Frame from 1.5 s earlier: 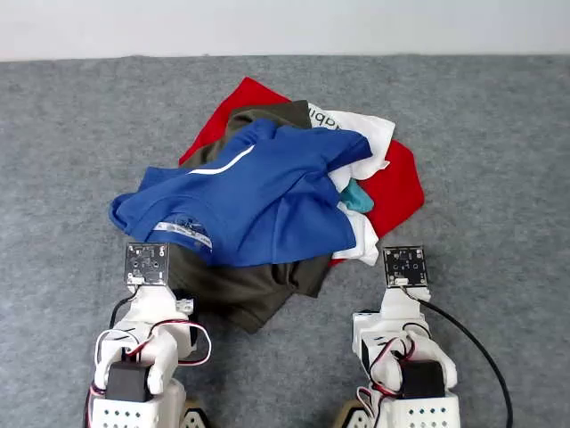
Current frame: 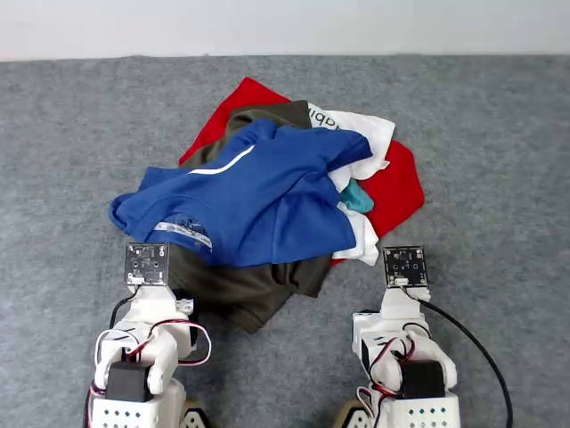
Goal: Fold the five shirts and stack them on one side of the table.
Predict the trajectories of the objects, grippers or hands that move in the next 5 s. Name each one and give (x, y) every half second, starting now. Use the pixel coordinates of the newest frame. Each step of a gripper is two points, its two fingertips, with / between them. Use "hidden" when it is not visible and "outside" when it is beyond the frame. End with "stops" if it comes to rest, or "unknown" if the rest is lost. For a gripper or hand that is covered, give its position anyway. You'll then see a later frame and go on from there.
blue shirt: (247, 196) (247, 196) (247, 196) (247, 196) (247, 196) (246, 196) (229, 186) (150, 144) (71, 103) hidden hidden
dark olive shirt: (249, 221) (249, 221) (249, 221) (249, 221) (249, 221) (249, 221) (232, 219) (144, 208) (56, 198) hidden hidden
white printed shirt: (319, 182) (319, 182) (319, 182) (319, 182) (319, 182) (319, 182) (306, 181) (241, 175) (176, 169) (53, 210) (47, 211)
left gripper: (162, 299)/(173, 299) (155, 279)/(167, 277) (148, 259)/(161, 255) (154, 223)/(176, 224) (201, 211)/(240, 237) (246, 213)/(285, 251) (244, 204)/(267, 228) (142, 176)/(158, 191) (40, 147)/(50, 154) outside outside

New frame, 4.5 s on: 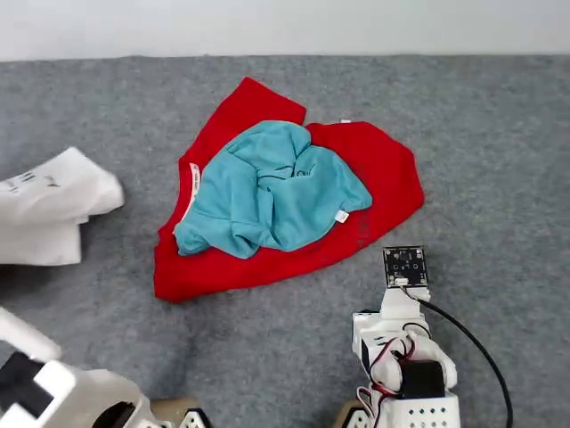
dark olive shirt: hidden hidden (42, 222) (47, 240) stops
white printed shirt: (53, 210) (47, 211) (56, 225) (55, 232) (55, 232) (55, 232) (55, 232) (55, 232) (55, 232) (55, 232) hidden
teal shirt: (272, 193) (272, 193) (272, 193) (272, 193) (256, 176) (236, 156) (179, 163) (97, 188) (45, 215) (43, 234) (43, 234)
left gripper: outside outside (2, 156)/(36, 160) (154, 177)/(198, 210) (185, 163)/(218, 191) (175, 139)/(193, 152) outside outside outside outside (132, 196)/(145, 209)

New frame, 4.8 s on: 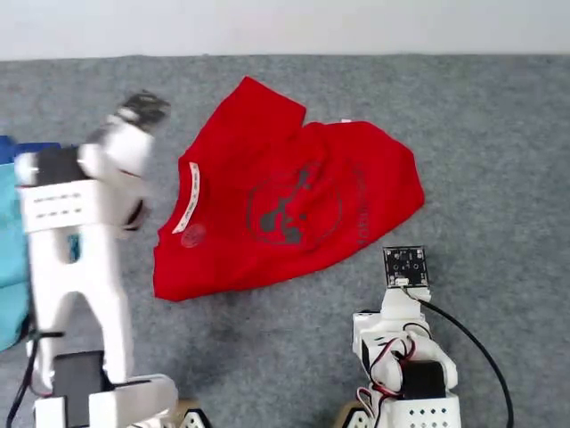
red printed shirt: (279, 194) (279, 193) (279, 191) (280, 189) (280, 189) (280, 190) (280, 185) (278, 175) (276, 171) stops
left gripper: (123, 205)/(136, 218) (147, 183)/(159, 195) (170, 160)/(182, 171) (194, 138)/(205, 147) (202, 182)/(213, 191) (210, 227)/(220, 234) (216, 210)/(227, 218) (201, 169)/(211, 179) (175, 153)/(187, 165) (148, 161)/(164, 175) (145, 197)/(165, 219)

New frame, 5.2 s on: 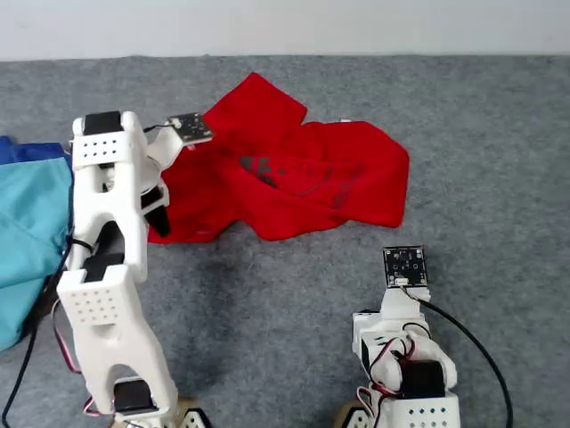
left gripper: (144, 211)/(166, 236) (131, 215)/(152, 243) (133, 185)/(149, 200) (142, 161)/(152, 168) (136, 157)/(148, 170) (126, 182)/(143, 202) (116, 206)/(138, 235) (126, 212)/(149, 241) (135, 216)/(153, 237) (132, 204)/(144, 216) (128, 200)/(137, 208)

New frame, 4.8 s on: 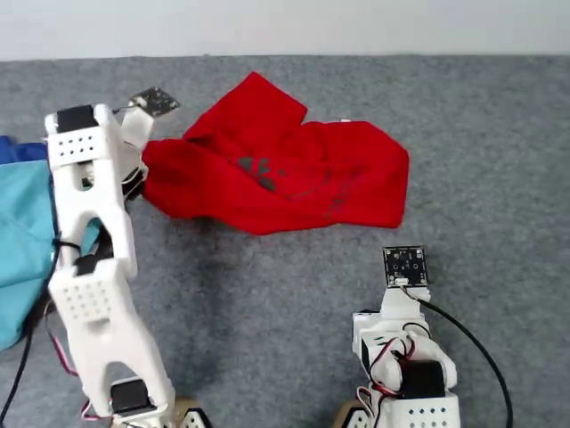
red printed shirt: (273, 166) (273, 171) (269, 177) (263, 183) (258, 190) (256, 194) (256, 194) (256, 194) (252, 187) (240, 169) (237, 169)
left gripper: (127, 190)/(136, 198) (129, 215)/(139, 222) (119, 230)/(130, 237) (103, 239)/(113, 246) (87, 249)/(97, 254) stops
right gripper: (388, 301)/(379, 301) (388, 301)/(379, 301) (387, 301)/(377, 302) (385, 300)/(376, 303) (383, 300)/(374, 304) (371, 301)/(362, 307) (363, 298)/(352, 305) (336, 264)/(326, 272) (315, 220)/(306, 227) (297, 164)/(288, 170) (293, 142)/(284, 148)

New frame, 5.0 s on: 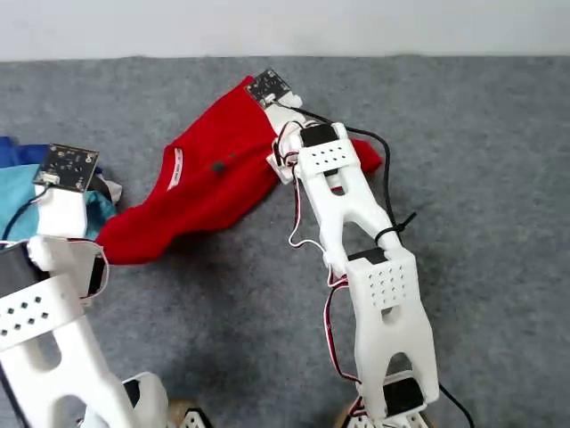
red printed shirt: (237, 169) (234, 174) (235, 177) (236, 179) (235, 177) (226, 183) (246, 187) (236, 200) (216, 216) (208, 225) (208, 226)
left gripper: (86, 252)/(96, 258) (93, 258)/(102, 263) (93, 258)/(102, 263) (91, 256)/(101, 262) (87, 252)/(97, 258) (92, 196)/(103, 202) (162, 108)/(174, 115) (134, 127)/(146, 134) (78, 175)/(89, 182) (54, 203)/(64, 210) (54, 203)/(64, 210)
right gripper: (293, 142)/(284, 148) (271, 122)/(262, 128) (270, 154)/(261, 160) (272, 170)/(263, 176) (290, 145)/(281, 152) (345, 149)/(336, 156) (389, 217)/(375, 231) (348, 256)/(335, 269) (287, 283)/(276, 294) (238, 294)/(228, 303) (214, 299)/(204, 308)

